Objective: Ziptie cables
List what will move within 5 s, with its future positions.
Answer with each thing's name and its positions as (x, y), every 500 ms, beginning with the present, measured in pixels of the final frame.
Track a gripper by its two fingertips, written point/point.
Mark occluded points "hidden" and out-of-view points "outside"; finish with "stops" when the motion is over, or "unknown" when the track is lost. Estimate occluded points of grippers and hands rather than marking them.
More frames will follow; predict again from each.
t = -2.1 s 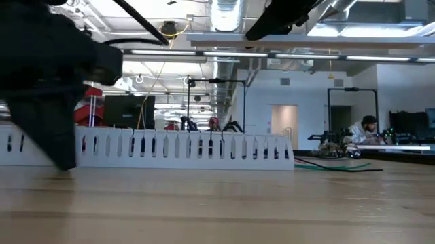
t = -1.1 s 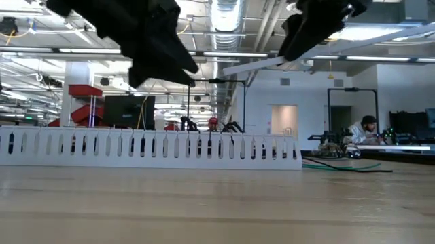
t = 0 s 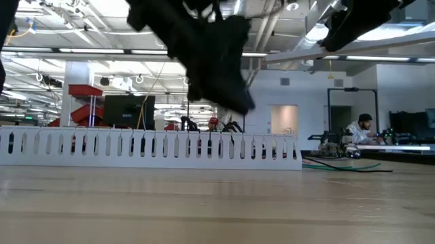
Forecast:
long white duct cover: (352, 47) (351, 45) (350, 42) (349, 40) (349, 40) (349, 39) (349, 39) (349, 40) (349, 43) (348, 45) (349, 49)
left gripper: (253, 107)/(245, 113) outside outside outside outside outside (264, 112)/(252, 127) (279, 114)/(262, 129) (288, 125)/(268, 139) stops
right gripper: (328, 49)/(319, 57) (325, 46)/(316, 54) (322, 42)/(314, 50) (316, 40)/(310, 49) (315, 39)/(309, 48) (314, 38)/(309, 47) (313, 37)/(309, 46) (313, 37)/(308, 46) (312, 41)/(307, 49) (311, 42)/(306, 51) (311, 47)/(307, 55)

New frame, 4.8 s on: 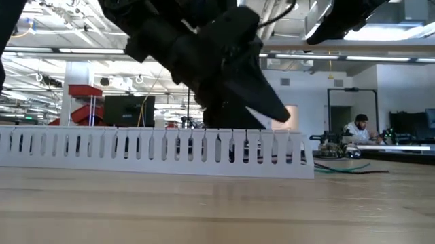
white slotted cable duct: (156, 150) (152, 150) (148, 150) (142, 150) (135, 150) (134, 150) (133, 149) (132, 150) stops
long white duct cover: (348, 45) (350, 55) (353, 64) (353, 77) (351, 90) (343, 100) (340, 115) (334, 115) (329, 112) (325, 113) (325, 128)
bundle of black, green and red cables: (336, 169) (337, 169) (339, 169) (326, 169) (312, 168) (310, 168) (310, 168) (306, 168) stops
left gripper: (287, 119)/(268, 136) (283, 136)/(267, 144) (279, 153)/(265, 152) (265, 160)/(253, 155) (248, 164)/(238, 157) (249, 158)/(238, 155) (251, 154)/(240, 153) (245, 158)/(235, 155) (241, 161)/(232, 156) stops
right gripper: (310, 43)/(306, 52) (312, 53)/(308, 61) (314, 64)/(311, 71) (325, 78)/(318, 84) (334, 92)/(319, 97) (328, 101)/(307, 108) (327, 115)/(301, 121) (311, 113)/(288, 118) (301, 105)/(279, 112) (298, 103)/(275, 111) (291, 119)/(269, 124)

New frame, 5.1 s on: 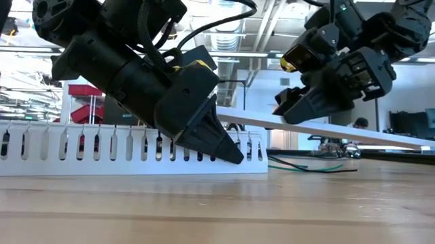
long white duct cover: (325, 131) (326, 138) (326, 137) (324, 136) (324, 138) (325, 142) (325, 146) (326, 146) (326, 145) (325, 139) hidden
right gripper: (290, 122)/(268, 127) (293, 134)/(271, 136) (295, 131)/(271, 133) (285, 128)/(265, 130) (287, 131)/(266, 133) (289, 135)/(267, 136) (291, 139)/(267, 140) (290, 140)/(267, 140) (288, 137)/(266, 139) (290, 128)/(267, 131) (282, 120)/(273, 117)

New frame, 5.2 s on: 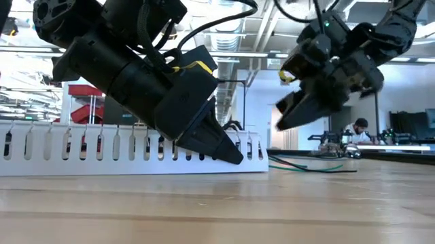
left gripper: (241, 161)/(232, 156) (248, 162)/(239, 156) (253, 163)/(243, 157) (251, 96)/(239, 105) (240, 28)/(227, 47) (190, 18)/(182, 27) (141, 9)/(137, 7) outside outside outside (152, 17)/(145, 18)
right gripper: (279, 128)/(278, 119) (345, 113)/(341, 106) (409, 105)/(401, 99) outside outside outside outside outside (288, 54)/(285, 52) (334, 103)/(335, 97) (392, 163)/(398, 155)

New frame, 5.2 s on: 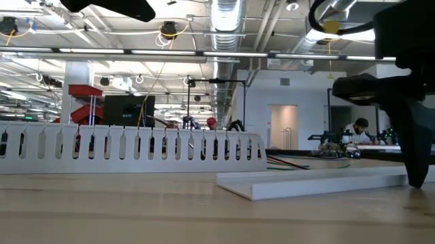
long white duct cover: (330, 182) (329, 181) (331, 181) (325, 139) (323, 84) (315, 56) (318, 34) (319, 37) (318, 41) (307, 78) (349, 40)
left gripper: (152, 17)/(145, 18) (148, 19)/(142, 20) (147, 21)/(141, 22) (151, 19)/(145, 19) (169, 4)/(161, 8) (192, 0)/(184, 8) (203, 0)/(194, 9) outside outside (201, 22)/(194, 22) outside
right gripper: (415, 187)/(423, 178) (404, 172)/(410, 165) (401, 180)/(405, 175) (419, 143)/(413, 140) (416, 87)/(408, 88) (408, 50)/(401, 55) (415, 32)/(407, 38) (389, 30)/(383, 37) (374, 34)/(369, 41) outside outside

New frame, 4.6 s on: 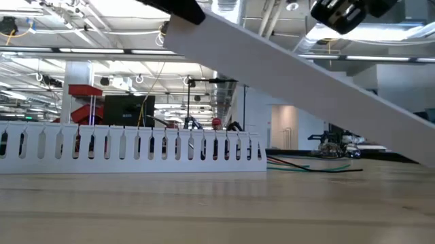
long white duct cover: (304, 85) (360, 28) hidden (418, 7) hidden hidden hidden hidden hidden hidden hidden

